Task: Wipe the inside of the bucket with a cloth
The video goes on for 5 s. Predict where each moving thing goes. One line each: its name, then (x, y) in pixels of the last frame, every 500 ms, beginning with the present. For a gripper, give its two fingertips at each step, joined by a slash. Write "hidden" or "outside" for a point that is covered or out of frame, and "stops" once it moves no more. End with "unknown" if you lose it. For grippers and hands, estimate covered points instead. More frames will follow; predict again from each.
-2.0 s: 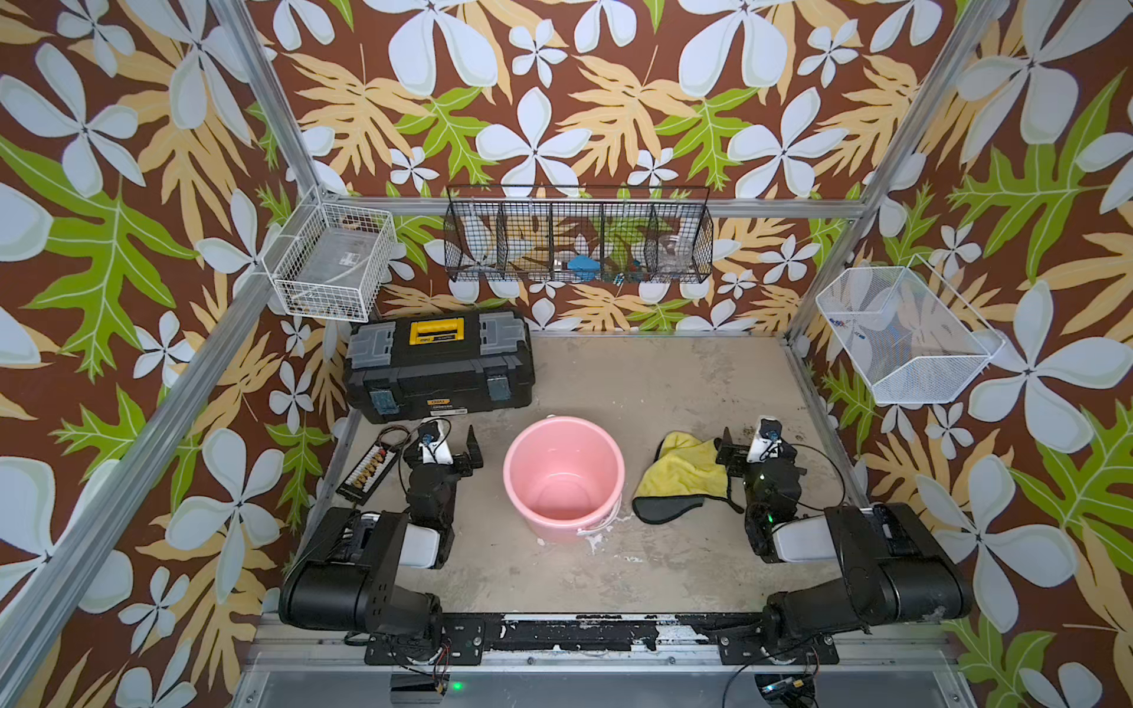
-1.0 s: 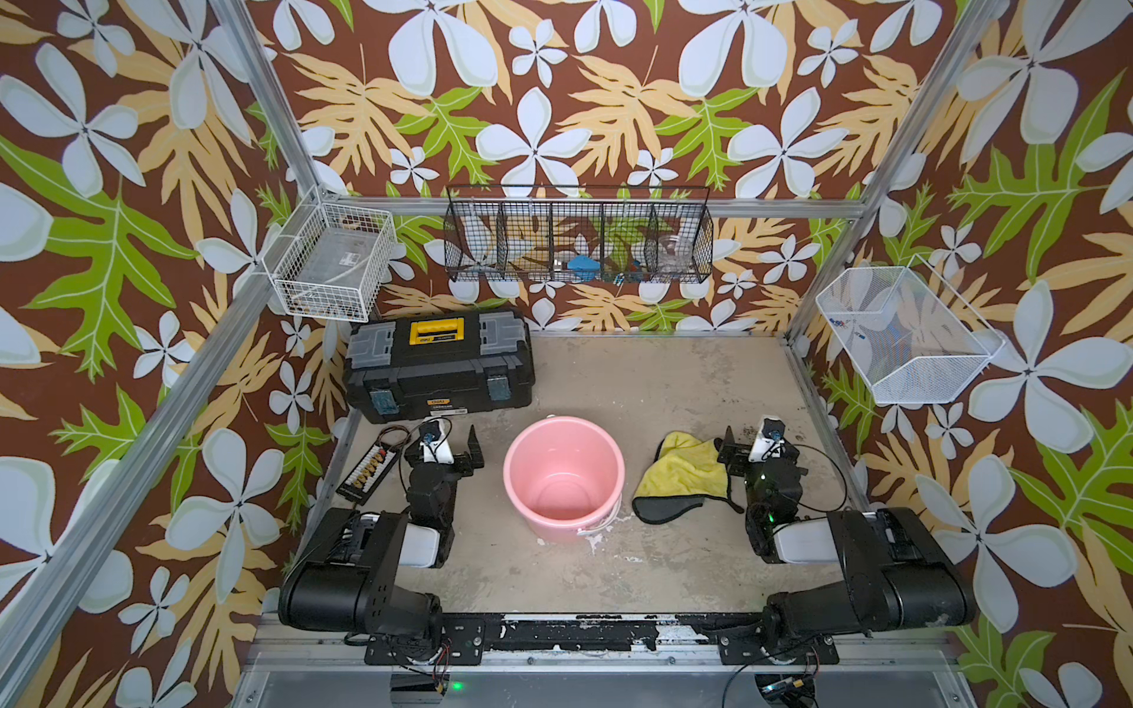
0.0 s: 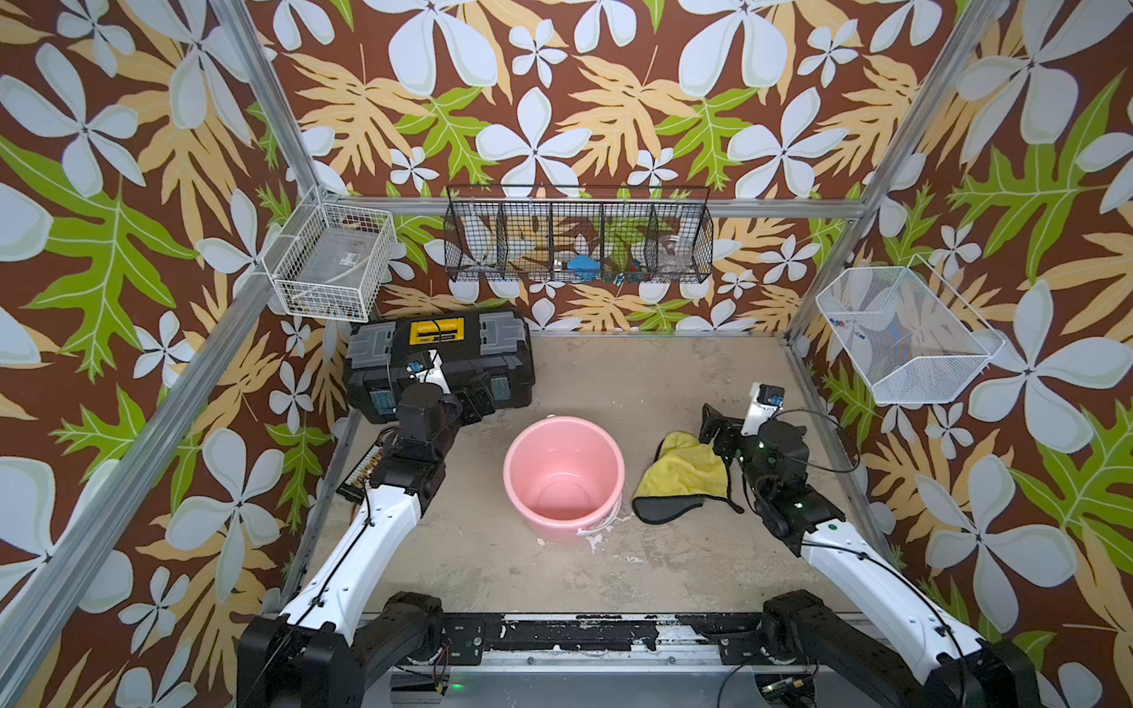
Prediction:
pink plastic bucket: (565, 480) (565, 480) (565, 480) (565, 480) (562, 474) (557, 454) (555, 439) (554, 439) (550, 436) (554, 431) (573, 415)
yellow and grey cloth: (682, 478) (682, 478) (682, 478) (682, 478) (682, 478) (682, 478) (682, 478) (682, 479) (678, 449) (668, 416) (620, 428)
robot's left gripper: (444, 389)/(486, 376) (488, 430)/(526, 423) (508, 450)/(537, 447) (512, 450)/(530, 449) (518, 451)/(524, 451) (507, 436)/(514, 436) (503, 425)/(510, 425) (502, 426)/(508, 426) (498, 429)/(505, 428) (501, 421)/(508, 420) (522, 407)/(529, 407)
robot's right gripper: (705, 407)/(750, 414) (683, 429)/(727, 432) (678, 429)/(721, 432) (674, 433)/(717, 435) (672, 434)/(714, 436) (675, 448)/(718, 448) (661, 465)/(704, 463) (663, 470)/(686, 467) (677, 445)/(680, 445) (689, 401)/(692, 400) (633, 417)/(635, 416)

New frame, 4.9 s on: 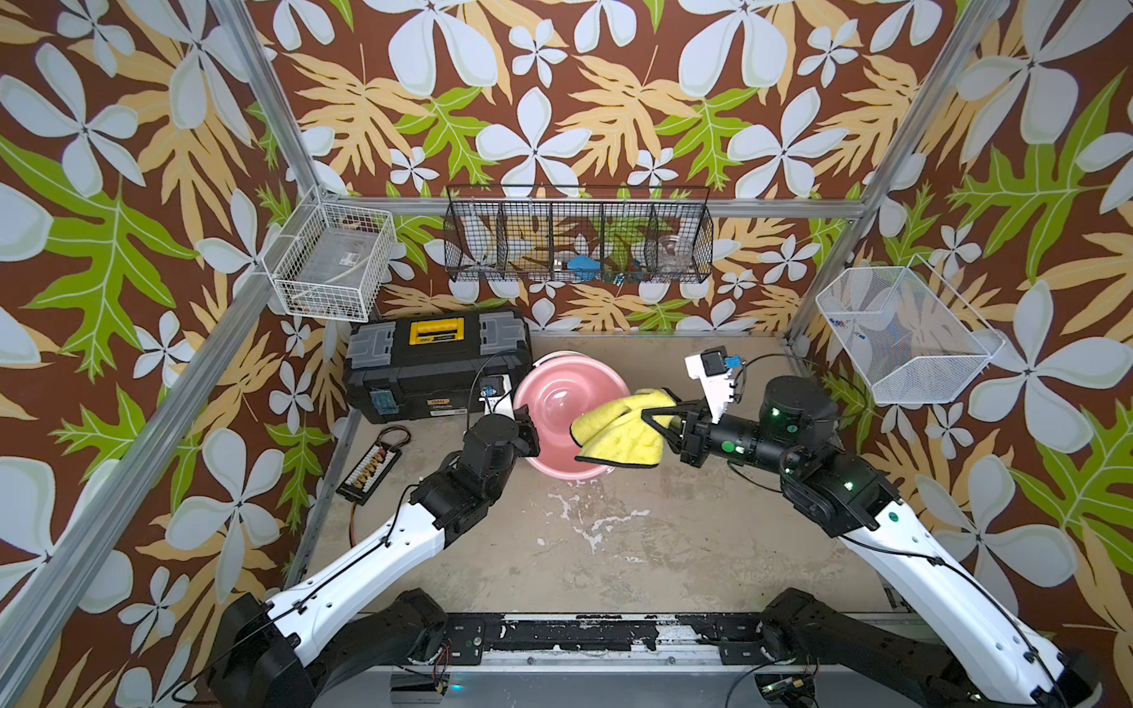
pink plastic bucket: (572, 416) (579, 409) (588, 423) (582, 435) (571, 453) (564, 458) (559, 447) stops
yellow and grey cloth: (625, 428) (589, 428) (580, 442) (569, 453) (562, 474) (554, 481) (553, 477) (551, 454) (556, 454) (557, 461) (547, 452)
robot's left gripper: (519, 408)/(526, 408) (525, 402)/(532, 401) (532, 412)/(539, 411) (530, 435)/(537, 434) (517, 445)/(524, 444) (512, 449)/(519, 448) (506, 440)/(513, 438) (505, 433)/(511, 431) (510, 442)/(517, 441) (521, 432)/(527, 431) (515, 428)/(522, 428)
robot's right gripper: (641, 415)/(643, 413) (599, 416)/(602, 415) (577, 429)/(580, 428) (586, 441)/(589, 440) (567, 470)/(569, 468) (530, 496)/(532, 495) (537, 500)/(538, 499) (568, 456)/(570, 454) (562, 446)/(564, 444) (575, 459)/(577, 457) (573, 438)/(575, 436)

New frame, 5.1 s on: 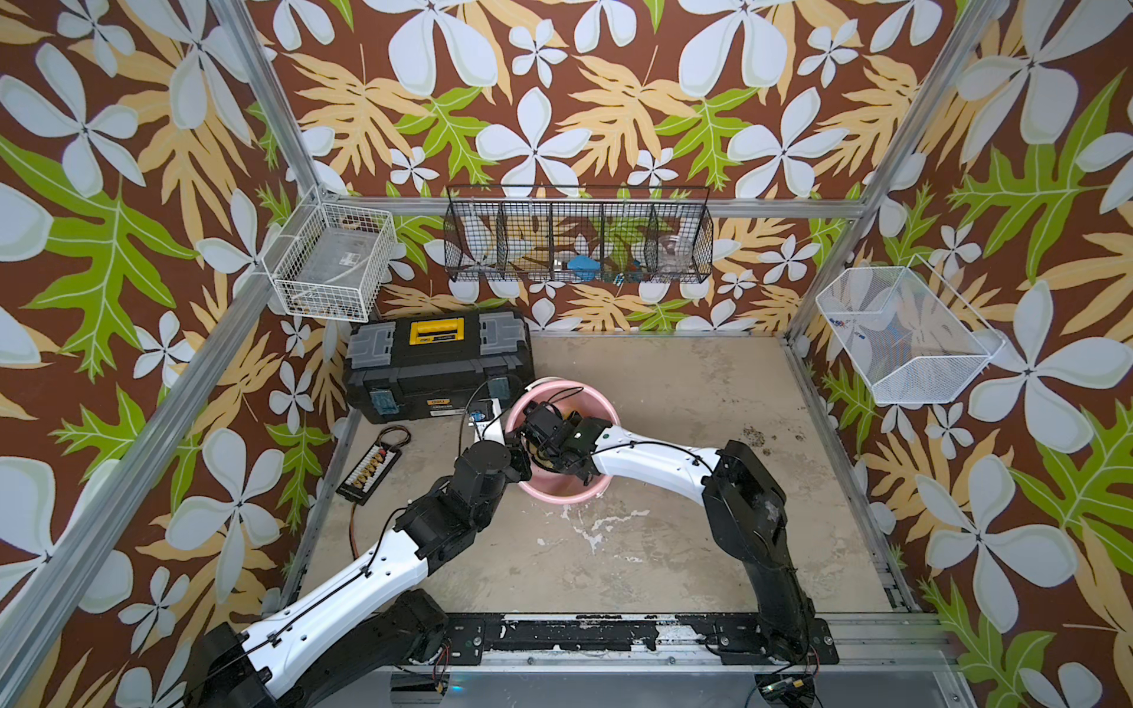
pink plastic bucket: (563, 441) (551, 450) (556, 450) (552, 446) (558, 444) (568, 432) (575, 444) (590, 434) (590, 432) (581, 440) (572, 446)
yellow and grey cloth: (545, 450) (538, 464) (544, 470) (547, 473) (561, 462) (563, 441) (577, 412) (582, 439) (575, 451) (567, 463) (558, 471)
robot's left gripper: (513, 431)/(520, 431) (504, 438)/(511, 437) (507, 435)/(514, 435) (498, 433)/(506, 432) (505, 432)/(512, 431) (516, 427)/(524, 426) (522, 434)/(529, 433) (535, 429)/(541, 428) (541, 432)/(547, 430) (533, 448)/(539, 445) (528, 448)/(534, 445)
robot's right gripper: (574, 437)/(576, 435) (558, 454)/(560, 451) (552, 485)/(554, 483) (557, 489)/(559, 488) (586, 458)/(589, 456) (590, 427)/(592, 425) (605, 400)/(608, 399) (587, 437)/(590, 435) (587, 432)/(590, 431) (557, 457)/(560, 457) (532, 477)/(535, 476)

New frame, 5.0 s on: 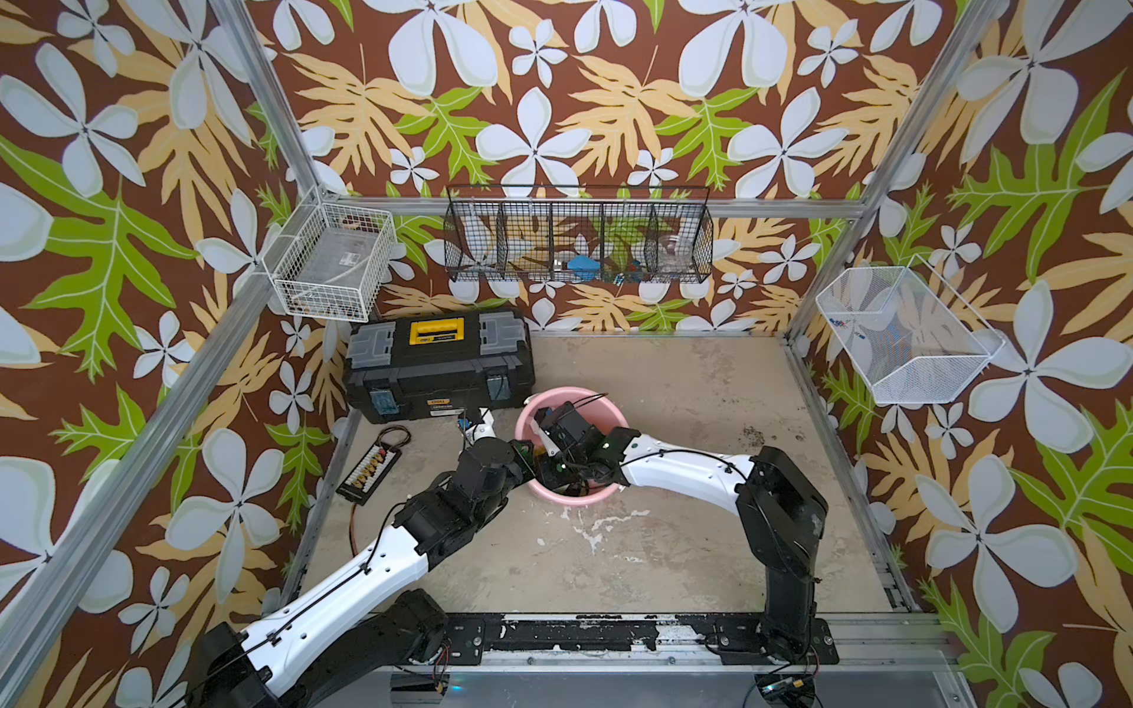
pink plastic bucket: (572, 446) (571, 440) (578, 442) (579, 437) (588, 431) (597, 432) (597, 427) (592, 432) (596, 439) (586, 442) (575, 450)
yellow and grey cloth: (558, 471) (554, 452) (555, 439) (556, 423) (563, 417) (570, 416) (581, 400) (635, 357) (684, 361) (701, 393) (701, 448)
robot's left gripper: (528, 448)/(534, 445) (528, 451)/(533, 448) (538, 464)/(543, 461) (545, 470)/(550, 467) (556, 467)/(560, 463) (561, 470)/(565, 467) (561, 465)/(565, 461) (552, 469)/(556, 465) (555, 464)/(560, 459) (546, 469)/(551, 464) (538, 473)/(543, 467)
robot's right gripper: (532, 477)/(535, 476) (539, 461)/(542, 460) (561, 436)/(564, 435) (566, 410)/(569, 410) (556, 398)/(559, 397) (575, 398)/(578, 398) (605, 376)/(609, 375) (659, 328)/(664, 328) (721, 337)/(726, 337) (713, 372)/(716, 372) (702, 425)/(705, 425)

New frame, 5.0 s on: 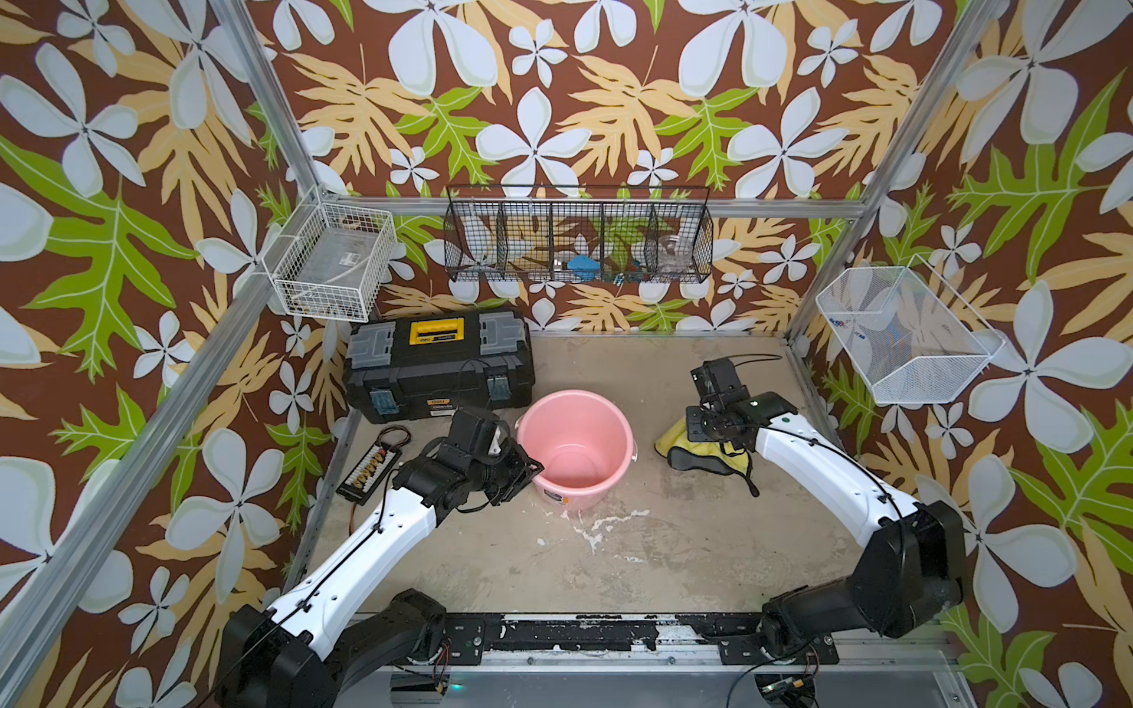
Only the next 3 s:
yellow and grey cloth: (701, 448) (690, 467) stops
robot's left gripper: (538, 473)/(543, 467) (538, 479)/(551, 461) (511, 434)/(543, 404) (403, 466)/(450, 445) (408, 462)/(455, 446) (409, 449)/(454, 438) (414, 440)/(461, 430)
robot's right gripper: (702, 425)/(705, 425) (686, 443)/(699, 444) (677, 409)/(722, 414) (728, 404)/(776, 413) (743, 447)/(790, 460) (732, 431)/(778, 438) (726, 429)/(772, 435)

